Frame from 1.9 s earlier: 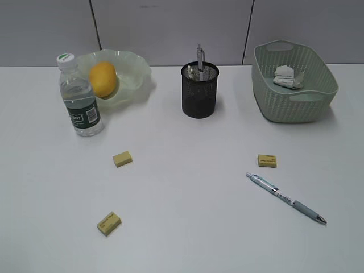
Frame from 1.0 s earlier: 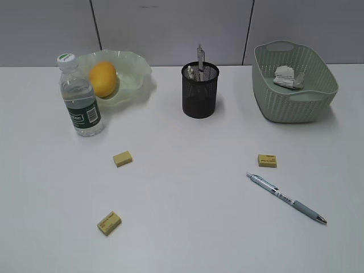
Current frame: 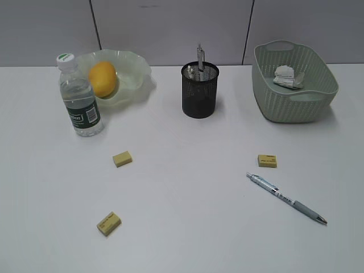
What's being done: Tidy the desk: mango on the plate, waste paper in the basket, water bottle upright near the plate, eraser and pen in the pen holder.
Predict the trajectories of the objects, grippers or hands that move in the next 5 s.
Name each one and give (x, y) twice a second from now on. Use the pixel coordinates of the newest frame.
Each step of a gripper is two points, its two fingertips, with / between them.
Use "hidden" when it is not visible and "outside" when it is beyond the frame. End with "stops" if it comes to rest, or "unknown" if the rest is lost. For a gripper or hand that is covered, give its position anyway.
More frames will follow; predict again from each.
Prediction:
blue-grey pen: (287, 198) (287, 198) (287, 198) (287, 198) (287, 198) (287, 198) (285, 174) (283, 148) (281, 123) (258, 52) (233, 24)
robot's right gripper: outside (360, 141)/outside (287, 178)/(306, 165) (276, 190)/(293, 176) (282, 197)/(297, 184) (283, 207)/(296, 195) (292, 203)/(296, 199) (287, 178)/(292, 176) (279, 129)/(285, 127) (257, 56)/(263, 54) (230, 30)/(235, 29)

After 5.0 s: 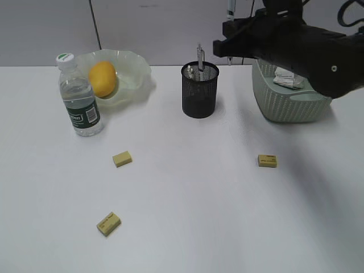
blue-grey pen: (231, 23) (209, 30) (202, 45) (197, 70) (195, 81) stops
robot's right gripper: (227, 28)/(233, 26) (205, 28)/(210, 27) (200, 47)/(206, 45) (193, 61)/(211, 57) (213, 56)/(233, 52) (282, 46)/(304, 44) outside outside outside outside outside

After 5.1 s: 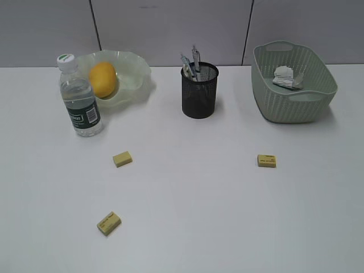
robot's left gripper: outside outside outside outside outside outside outside outside (69, 196)/(93, 216) (101, 200)/(120, 217) (101, 213)/(117, 230)

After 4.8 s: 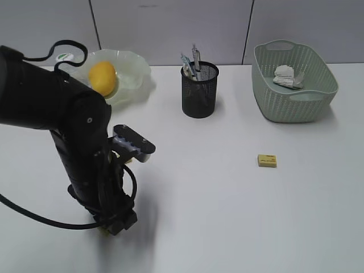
yellow eraser: (109, 224) hidden hidden hidden (176, 42) hidden (207, 29) (202, 44) (203, 52) (203, 91) (204, 105)
robot's left gripper: (100, 211)/(118, 228) (104, 217)/(116, 231) (105, 217)/(112, 226) (146, 118)/(155, 124) (184, 11)/(195, 16) (202, 5)/(212, 8) (204, 40)/(213, 42) (200, 49)/(208, 50) (202, 50)/(211, 51) (200, 49)/(214, 51) (200, 34)/(218, 37)

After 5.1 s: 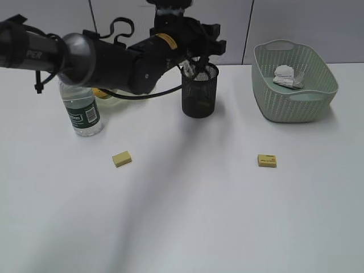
robot's left gripper: (201, 26)/(218, 29) (193, 8)/(212, 11) (140, 22)/(162, 26) (12, 15)/(36, 15) outside outside outside stops

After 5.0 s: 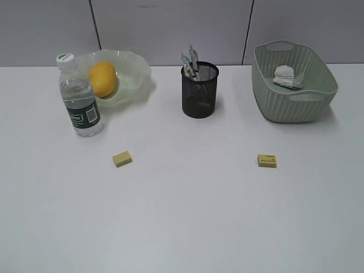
robot's right gripper: outside outside outside (363, 101)/outside (275, 118)/(307, 122) (261, 133)/(291, 137) (255, 147)/(284, 151) (255, 154)/(283, 158) (255, 158)/(283, 161) (256, 160)/(282, 163) (261, 161)/(278, 163)

